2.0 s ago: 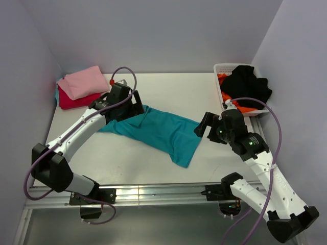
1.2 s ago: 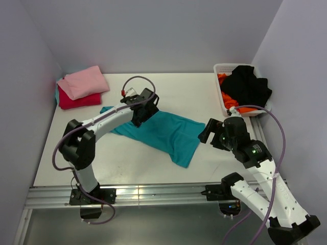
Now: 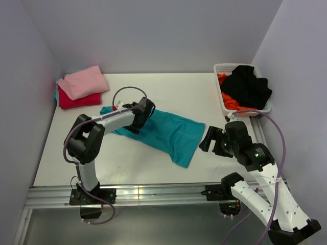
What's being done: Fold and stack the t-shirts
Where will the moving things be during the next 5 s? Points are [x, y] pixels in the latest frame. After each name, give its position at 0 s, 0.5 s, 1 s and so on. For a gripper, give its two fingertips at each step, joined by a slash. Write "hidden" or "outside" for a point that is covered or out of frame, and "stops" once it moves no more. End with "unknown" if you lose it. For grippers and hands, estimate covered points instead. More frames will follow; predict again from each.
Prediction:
teal t-shirt: [157, 131] [157, 130] [157, 129] [157, 127] [155, 124] [153, 123] stops
robot's left gripper: [137, 129]/[145, 116] [136, 127]/[143, 114] [136, 124]/[141, 113] [138, 118]/[138, 118] [135, 113]/[135, 113] [135, 110]/[135, 109] [134, 111]/[135, 108] [134, 105]/[134, 104] [133, 106]/[133, 106] [128, 102]/[128, 102] [125, 102]/[125, 102]
robot's right gripper: [200, 145]/[216, 149] [200, 146]/[215, 149] [199, 146]/[215, 149] [200, 146]/[216, 149] [199, 145]/[215, 149] [201, 144]/[216, 149] [201, 144]/[217, 149] [201, 144]/[217, 148] [195, 136]/[211, 141] [193, 120]/[207, 125] [193, 118]/[206, 122]

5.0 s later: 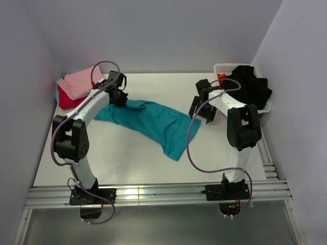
teal t-shirt: [151, 123] [150, 123] [150, 123] [151, 125] [154, 129] [157, 133] [155, 134] [153, 135] stops
robot's left gripper: [125, 103]/[125, 103] [123, 101]/[123, 101] [120, 98]/[120, 98] [95, 64]/[95, 64] [66, 92]/[66, 92] [94, 60]/[94, 60] [121, 84]/[127, 80] [113, 76]/[124, 64] [125, 89]/[134, 79] [131, 93]/[138, 83] [128, 95]/[135, 85]
robot's right gripper: [193, 118]/[206, 123] [194, 120]/[201, 122] [198, 120]/[198, 120] [217, 66]/[217, 66] [244, 101]/[244, 101] [231, 79]/[231, 79] [199, 90]/[207, 93] [199, 78]/[214, 86] [202, 95]/[217, 103] [205, 99]/[220, 107] [204, 104]/[220, 112]

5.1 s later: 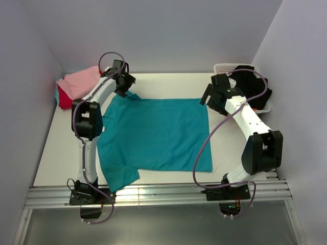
teal t-shirt: [152, 136] [152, 136] [152, 136] [152, 136] [152, 134] [153, 128] stops
robot's left gripper: [128, 94]/[134, 84] [131, 95]/[138, 85] [133, 97]/[139, 87] [136, 97]/[138, 94] [140, 87]/[141, 87] [139, 91]/[149, 80] [111, 106]/[123, 93] [114, 159]/[129, 148] [112, 182]/[124, 169] [111, 179]/[123, 167] [113, 181]/[122, 171]
robot's right gripper: [205, 104]/[220, 112] [205, 107]/[221, 114] [206, 107]/[222, 114] [207, 107]/[223, 113] [207, 108]/[223, 114] [209, 108]/[225, 114] [201, 110]/[218, 118] [188, 156]/[206, 159] [186, 160]/[204, 162] stops

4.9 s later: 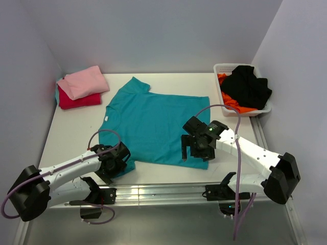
teal t-shirt: [153, 128] [153, 129] [153, 129] [153, 129] [154, 128] [154, 124] [153, 119] stops
robot's left gripper: [112, 182]/[122, 171] [121, 173]/[121, 173] [121, 172]/[121, 172] [120, 172]/[120, 172] [119, 165]/[119, 165] [124, 142]/[124, 142] [119, 108]/[131, 99] [106, 111]/[121, 101] [105, 152]/[119, 141] [106, 158]/[119, 148] [111, 150]/[122, 142]
robot's right gripper: [185, 160]/[203, 160] [184, 161]/[202, 162] [190, 163]/[206, 171] [197, 163]/[204, 167] [204, 162]/[204, 162] [202, 146]/[202, 146] [194, 105]/[207, 112] [202, 118]/[217, 126] [200, 142]/[214, 149] [198, 137]/[210, 142] [206, 139]/[208, 140]

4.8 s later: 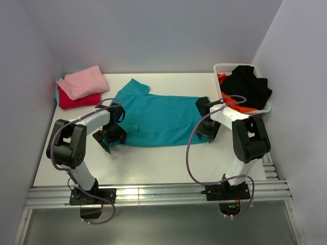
teal t-shirt: [154, 119] [154, 117] [156, 124] [157, 131] [159, 133] stops
robot's left gripper: [110, 153]/[122, 144] [117, 144]/[117, 144] [114, 151]/[114, 151] [118, 162]/[119, 162] [119, 127]/[134, 115] [119, 102]/[129, 93] [123, 95]/[130, 85] [134, 96]/[141, 88] [137, 96]/[137, 96] [129, 100]/[129, 100] [123, 104]/[123, 104]
robot's right gripper: [201, 138]/[210, 142] [208, 138]/[208, 138] [209, 145]/[209, 145] [215, 152]/[215, 152] [210, 131]/[225, 143] [206, 112]/[221, 122] [204, 111]/[219, 119] [203, 110]/[217, 117] [206, 111]/[218, 117] [203, 107]/[216, 113] [202, 102]/[214, 108]

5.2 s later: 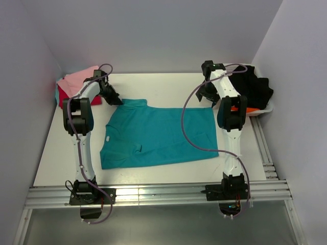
teal t-shirt: [157, 134] [155, 135] [154, 135] [154, 135] [155, 135] [156, 135] [156, 135] [155, 134] [154, 134] [153, 138] [152, 144]
robot's left gripper: [123, 104]/[123, 104] [119, 105]/[119, 105] [119, 105]/[119, 105] [121, 105]/[121, 105] [123, 106]/[123, 106] [123, 106]/[123, 106] [123, 106]/[123, 106] [119, 102]/[119, 102] [116, 97]/[116, 97] [112, 100]/[112, 100] [102, 144]/[116, 133]
robot's right gripper: [201, 102]/[213, 107] [203, 107]/[213, 111] [202, 102]/[210, 107] [200, 102]/[207, 106] [201, 102]/[208, 106] [207, 106]/[210, 107] [212, 107]/[212, 107] [210, 110]/[210, 110] [209, 107]/[209, 107] [213, 117]/[213, 117] [210, 137]/[224, 143]

